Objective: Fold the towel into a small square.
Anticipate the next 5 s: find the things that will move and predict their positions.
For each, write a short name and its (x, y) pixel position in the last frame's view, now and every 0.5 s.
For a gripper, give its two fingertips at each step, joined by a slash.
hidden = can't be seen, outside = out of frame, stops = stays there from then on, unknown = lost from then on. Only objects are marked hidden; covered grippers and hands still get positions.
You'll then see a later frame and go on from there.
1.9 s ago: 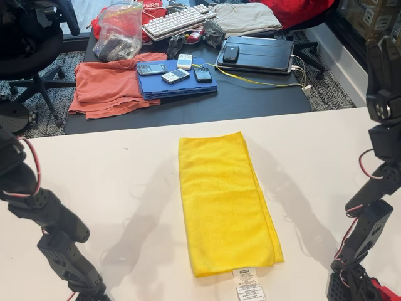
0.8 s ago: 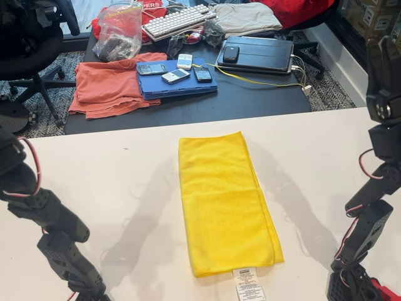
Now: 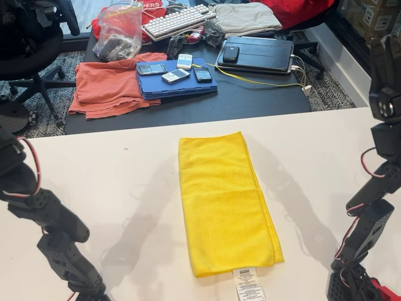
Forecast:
left gripper: outside (2, 49)/(19, 56) (138, 59)/(139, 66) (150, 123)/(149, 145) (152, 175)/(144, 195) (178, 206)/(167, 222) (201, 242)/(188, 254) (211, 261)/(195, 271) (208, 267)/(191, 275) (197, 270)/(191, 275) (201, 260)/(197, 263)
right gripper: (375, 38)/(390, 35) (374, 39)/(388, 36) (292, 70)/(294, 80) (277, 109)/(287, 122) (267, 152)/(282, 161) (288, 197)/(305, 203) (301, 190)/(317, 198) (307, 182)/(322, 192) stops

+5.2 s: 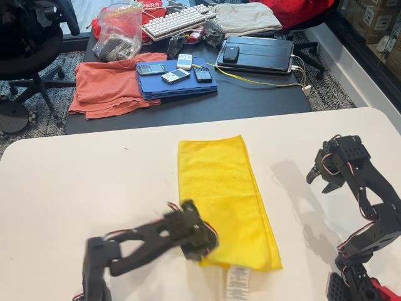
yellow towel: (222, 204) (220, 197) (214, 187) (213, 182) stops
left gripper: (202, 256)/(199, 258) (208, 187)/(206, 191) (195, 156)/(193, 160) (193, 146)/(190, 150) (190, 145)/(187, 149) (201, 131)/(187, 151) (184, 129)/(169, 148) (152, 113)/(140, 137) outside outside outside
right gripper: (308, 182)/(323, 193) (311, 183)/(326, 193) (310, 184)/(325, 194) (311, 183)/(325, 194) (311, 185)/(325, 195) (313, 194)/(328, 204) (315, 193)/(329, 204) (305, 141)/(317, 154) outside outside outside

